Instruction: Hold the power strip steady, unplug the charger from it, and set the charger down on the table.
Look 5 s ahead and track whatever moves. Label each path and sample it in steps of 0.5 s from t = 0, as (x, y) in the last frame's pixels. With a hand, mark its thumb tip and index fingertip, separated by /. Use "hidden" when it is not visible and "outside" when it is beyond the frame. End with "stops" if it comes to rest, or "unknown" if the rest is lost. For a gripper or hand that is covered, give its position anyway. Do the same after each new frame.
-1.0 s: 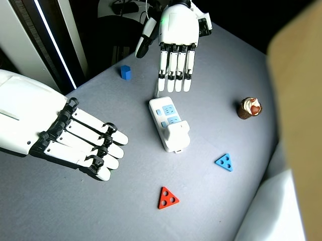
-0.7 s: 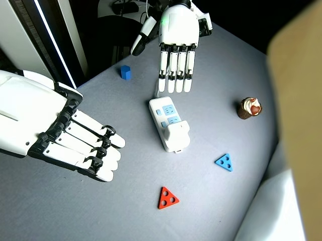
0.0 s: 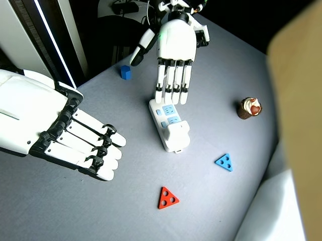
left robot hand: (80, 99)/(124, 143) (70, 106)/(125, 136) (69, 108)/(122, 138) (69, 109)/(120, 140) (69, 109)/(121, 140) (75, 111)/(125, 141) (103, 118)/(148, 145) (132, 125)/(170, 148) (156, 130)/(189, 151) (161, 127)/(192, 148) (166, 128)/(194, 144)
right robot hand: (133, 64)/(158, 101) (130, 71)/(152, 108) (128, 76)/(150, 112) (126, 78)/(148, 114) (126, 80)/(148, 115) stops

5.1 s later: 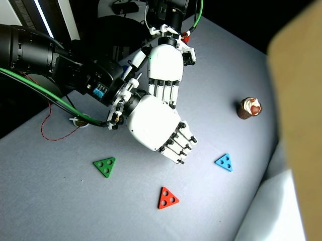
white charger: (177, 134) (177, 134) (177, 134) hidden (167, 143) (142, 144) (139, 137) stops
left robot hand: (167, 128)/(194, 143) (167, 130)/(187, 141) (167, 131)/(185, 139) (166, 134)/(186, 140) (156, 142)/(177, 146) (132, 147)/(152, 146) (126, 139)/(160, 136) (116, 126)/(162, 127) (100, 115)/(147, 118) (86, 108)/(134, 115) (82, 101)/(131, 110)
right robot hand: (125, 80)/(148, 115) (125, 80)/(148, 115) (124, 80)/(148, 115) (124, 80)/(148, 115) (124, 80)/(148, 115) (124, 80)/(148, 115) (124, 80)/(148, 115) (123, 80)/(148, 115) (124, 77)/(150, 114) (123, 71)/(150, 112) (119, 65)/(150, 109)

